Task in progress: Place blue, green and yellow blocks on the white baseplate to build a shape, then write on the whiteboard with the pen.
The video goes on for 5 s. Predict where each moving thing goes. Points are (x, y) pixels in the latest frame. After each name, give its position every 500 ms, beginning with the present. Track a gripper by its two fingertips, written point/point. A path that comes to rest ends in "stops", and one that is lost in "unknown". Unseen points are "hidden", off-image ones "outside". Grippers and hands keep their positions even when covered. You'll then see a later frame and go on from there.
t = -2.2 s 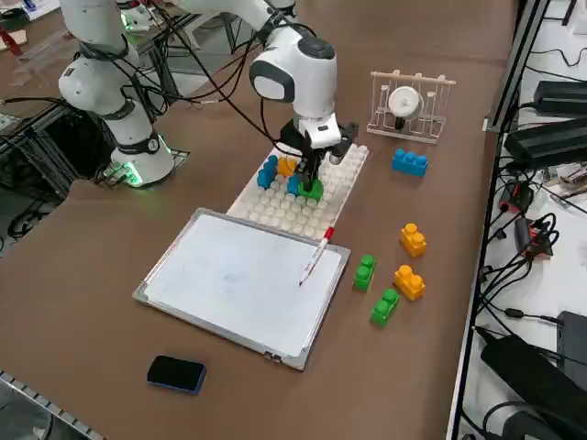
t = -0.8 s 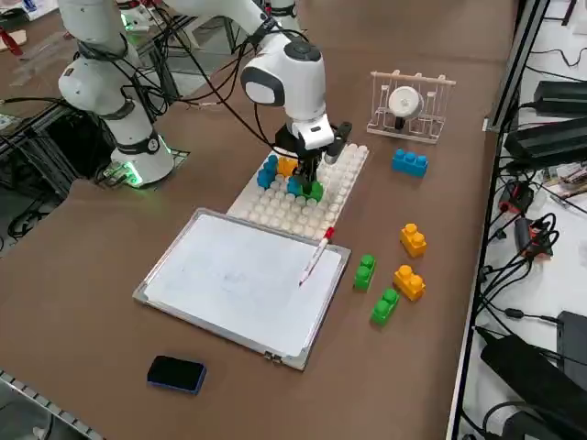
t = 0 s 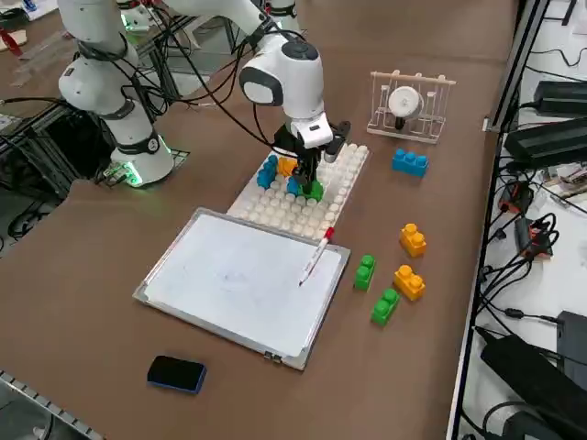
gripper: (308, 192)/(312, 185) (307, 195)/(314, 184) (313, 182)/(325, 160) (331, 167)/(342, 145) (360, 161)/(367, 139) (386, 162)/(392, 139) (399, 167)/(404, 144) (407, 164)/(414, 143) (406, 167)/(416, 147) (404, 171)/(414, 152) (406, 170)/(413, 157)

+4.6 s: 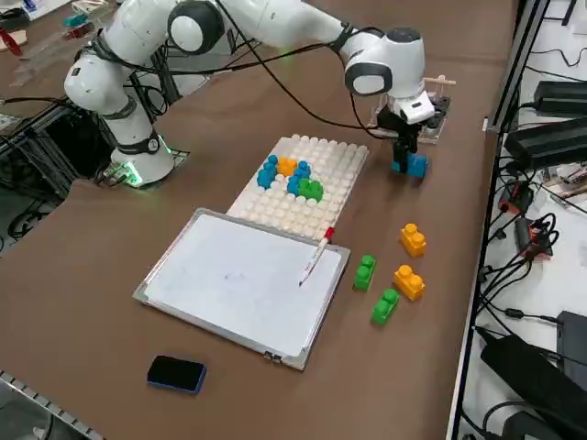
blue three-stud block: (409, 163) (409, 164) (412, 162) (411, 156) (390, 150) (370, 155) (349, 163) (333, 171) (332, 176) (331, 180) (330, 183)
gripper: (404, 171)/(414, 153) (407, 169)/(413, 159) (411, 168)/(417, 160) (410, 156)/(421, 149) (388, 150)/(401, 145) (347, 152)/(362, 150) (330, 163)/(343, 165) (327, 173)/(341, 175) (326, 178)/(339, 181) stops

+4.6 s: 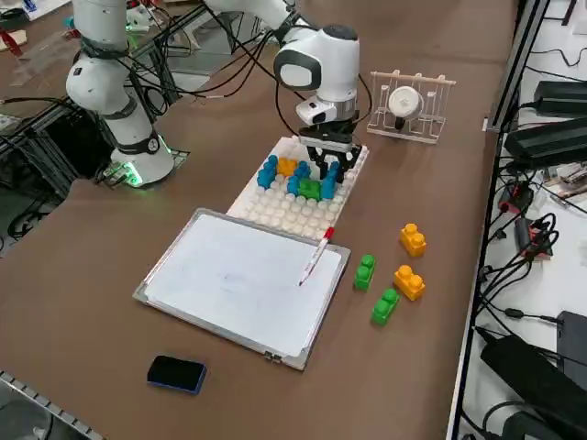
gripper: (325, 179)/(339, 182) (325, 183)/(338, 186) (325, 184)/(338, 186) (325, 185)/(338, 187) (325, 186)/(338, 187) (321, 185)/(340, 187) (320, 162)/(353, 166) (320, 157)/(354, 151) (322, 167)/(352, 154) (320, 182)/(352, 168) (314, 208)/(350, 199)

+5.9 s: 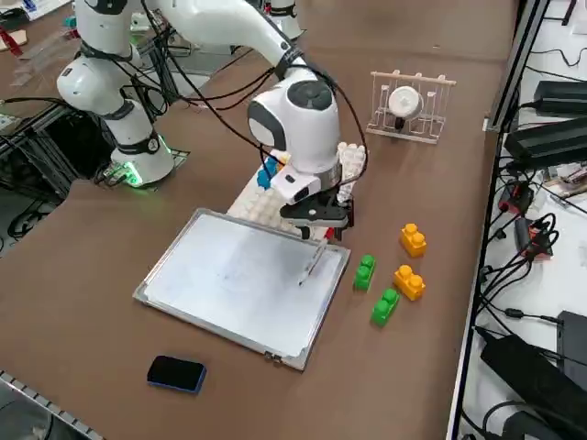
white pen with red cap: (316, 256) (316, 256) (316, 256) (316, 256) (320, 256) (315, 248) (302, 231) (289, 215) (275, 212) (261, 222) (249, 231)
gripper: (306, 237)/(338, 239) (308, 241)/(337, 244) (309, 249)/(334, 252) (313, 253)/(330, 255) (318, 253)/(326, 254) (318, 248)/(325, 249) (312, 215)/(319, 215) (294, 204)/(302, 203) (270, 203)/(277, 203) (254, 220)/(260, 222) (248, 223)/(254, 224)

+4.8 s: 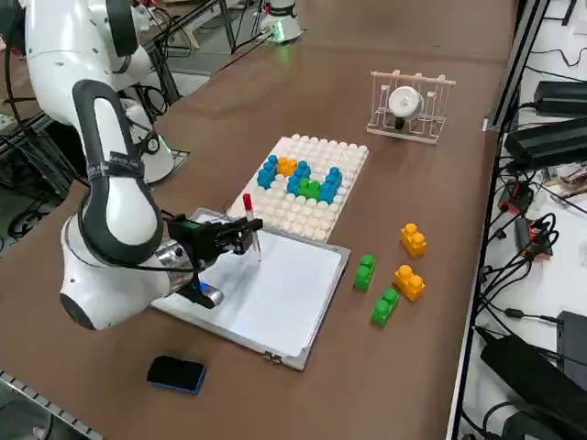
white pen with red cap: (253, 227) (245, 234) (238, 241) (235, 244) (237, 243) (239, 242) (244, 239) (249, 234) (255, 230) (254, 236) (252, 242)
gripper: (252, 220)/(258, 222) (240, 231)/(245, 233) (233, 237)/(239, 239) (234, 238)/(239, 239) (235, 238)/(241, 240) (238, 236)/(244, 237) (244, 230)/(250, 232) (250, 226)/(256, 227) (254, 223)/(260, 224) (254, 226)/(260, 228) (252, 236)/(258, 238)

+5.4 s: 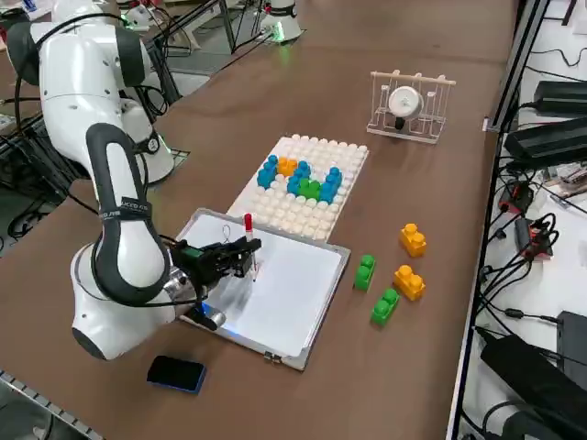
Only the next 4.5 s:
white pen with red cap: (251, 247) (258, 242) (264, 237) (271, 232) (271, 227) (290, 233) (311, 238) (334, 242) (333, 246) (332, 250)
gripper: (251, 239)/(257, 241) (259, 235)/(265, 236) (266, 228)/(272, 230) (270, 225)/(275, 226) (271, 221)/(277, 222) (288, 224)/(295, 225) (311, 235)/(318, 237) (334, 236)/(341, 239) (338, 240)/(344, 243) (330, 245)/(337, 248)

